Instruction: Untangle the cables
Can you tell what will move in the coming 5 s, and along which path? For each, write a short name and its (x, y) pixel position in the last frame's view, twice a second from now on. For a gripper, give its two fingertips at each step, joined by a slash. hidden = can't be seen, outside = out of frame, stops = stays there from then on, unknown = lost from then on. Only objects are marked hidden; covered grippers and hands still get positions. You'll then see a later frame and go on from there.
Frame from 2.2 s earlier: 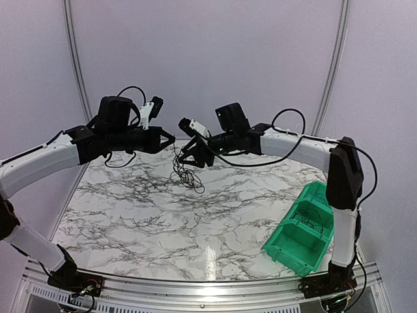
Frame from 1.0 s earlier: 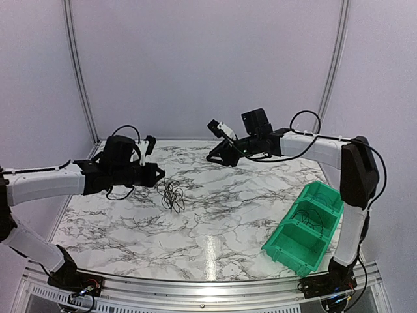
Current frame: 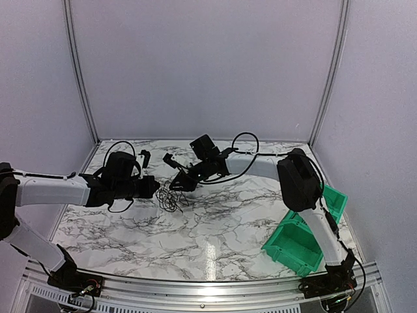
short black cable: (170, 198) (173, 191) (178, 184) (175, 185) (177, 187) (178, 163) (179, 110) (205, 141) (231, 172) (260, 201) (284, 209)
long black cable: (170, 200) (175, 195) (181, 191) (177, 194) (178, 196) (184, 203) (193, 204) (195, 207) (197, 210) stops
coiled black cable: (169, 200) (174, 196) (179, 191) (175, 195) (177, 197) (182, 204) (192, 204) (194, 208) (196, 211) stops
robot's left gripper: (159, 186)/(159, 186) (156, 188)/(164, 188) (164, 184)/(170, 183) (159, 176)/(168, 175) (168, 176)/(173, 175) (165, 190)/(169, 188) (154, 189)/(159, 187) (134, 160)/(142, 158) (133, 127)/(149, 125) (142, 137)/(159, 140) (142, 143)/(160, 146)
robot's right gripper: (171, 188)/(173, 185) (171, 177)/(171, 177) (171, 173)/(171, 173) (174, 171)/(174, 171) (173, 176)/(173, 176) (168, 125)/(168, 125) (185, 92)/(185, 91) (186, 124)/(186, 124) (227, 146)/(227, 146) (267, 191)/(267, 191) (289, 193)/(289, 192)

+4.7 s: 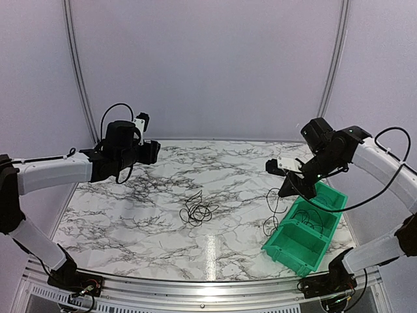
short black cable: (273, 213) (292, 206) (300, 231) (299, 245) (295, 242) stops
robot's left gripper: (142, 143)/(160, 146) (142, 143)/(160, 146) (142, 142)/(160, 145) (144, 143)/(161, 146) (149, 146)/(166, 149) (175, 170)/(186, 172) (173, 200)/(185, 202) (167, 194)/(179, 194) stops
robot's right gripper: (280, 195)/(280, 195) (292, 183)/(292, 183) (303, 210)/(303, 210) (301, 240)/(301, 240) (298, 232)/(297, 222) (266, 197)/(267, 188) (212, 199)/(212, 187) (202, 210)/(201, 198) (204, 202)/(203, 190) (205, 209)/(204, 201) (203, 199)/(203, 199)

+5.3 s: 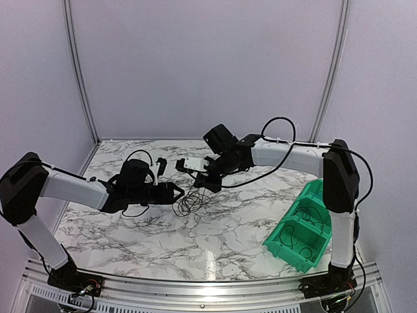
long black cable: (191, 201) (193, 176) (195, 153) (205, 133) (236, 110) (235, 150) (242, 159) (260, 175) (285, 193) (303, 209) (308, 220)
coiled black cable: (190, 204) (188, 190) (184, 181) (174, 190) (182, 194) stops
robot's left gripper: (172, 193)/(184, 193) (183, 183)/(191, 180) (174, 185)/(180, 182) (161, 191)/(167, 188) (151, 188)/(157, 185) (145, 172)/(154, 169) (150, 141)/(162, 138) (143, 144)/(158, 146) (140, 148)/(155, 150) stops
robot's right gripper: (196, 186)/(196, 186) (190, 176)/(190, 176) (214, 93)/(214, 92) (224, 77)/(224, 77) (257, 63)/(257, 63) (247, 109)/(247, 109) (257, 110)/(257, 110) (281, 127)/(281, 126) (304, 156)/(304, 156) (327, 170)/(327, 170) (337, 173)/(337, 172)

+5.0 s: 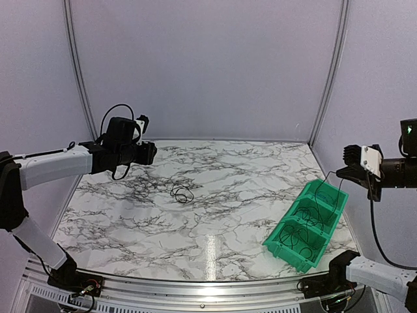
long black cable: (308, 220) (303, 230) (299, 240) (298, 243) stops
coiled black cable: (182, 194) (182, 194) (182, 194) (182, 194) (182, 194) (182, 194) (182, 193) (186, 184) (190, 168) (190, 167) (188, 163)
robot's left gripper: (141, 148)/(156, 151) (142, 148)/(157, 151) (143, 149)/(158, 151) (145, 150)/(159, 152) (147, 151)/(161, 152) (154, 166)/(168, 169) (168, 187)/(177, 188) (172, 182)/(172, 182) (180, 162)/(181, 162) (178, 161)/(178, 162) (170, 157)/(170, 157)
robot's right gripper: (337, 173)/(337, 172) (330, 196)/(330, 195) (312, 219)/(312, 218) (298, 234)/(298, 234) (295, 240)/(295, 235) (292, 213)/(291, 197) (254, 192)/(254, 180) (228, 174)/(230, 164) (200, 166)/(203, 156) (195, 171)/(198, 167) (205, 156)/(205, 156)

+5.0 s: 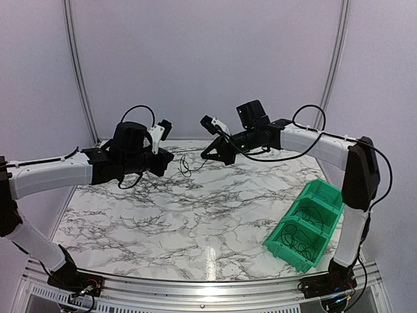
coiled black cable: (188, 163) (203, 168) (199, 167) (194, 167) (199, 152) (215, 154) (247, 186) (280, 220) (295, 237) stops
robot's left gripper: (170, 156)/(171, 157) (146, 160)/(158, 162) (175, 166)/(188, 167) (176, 169)/(186, 167) (144, 183)/(153, 179) (142, 165)/(153, 160) (126, 133)/(146, 125) (120, 147)/(138, 141) (123, 148)/(141, 141) stops
robot's right gripper: (205, 155)/(205, 155) (214, 160)/(214, 159) (210, 160)/(210, 160) (202, 163)/(202, 163) (217, 125)/(217, 125) (227, 135)/(227, 135) (256, 164)/(256, 164) (291, 214)/(291, 214) (307, 229)/(307, 229) (302, 241)/(302, 241) (304, 232)/(301, 221)

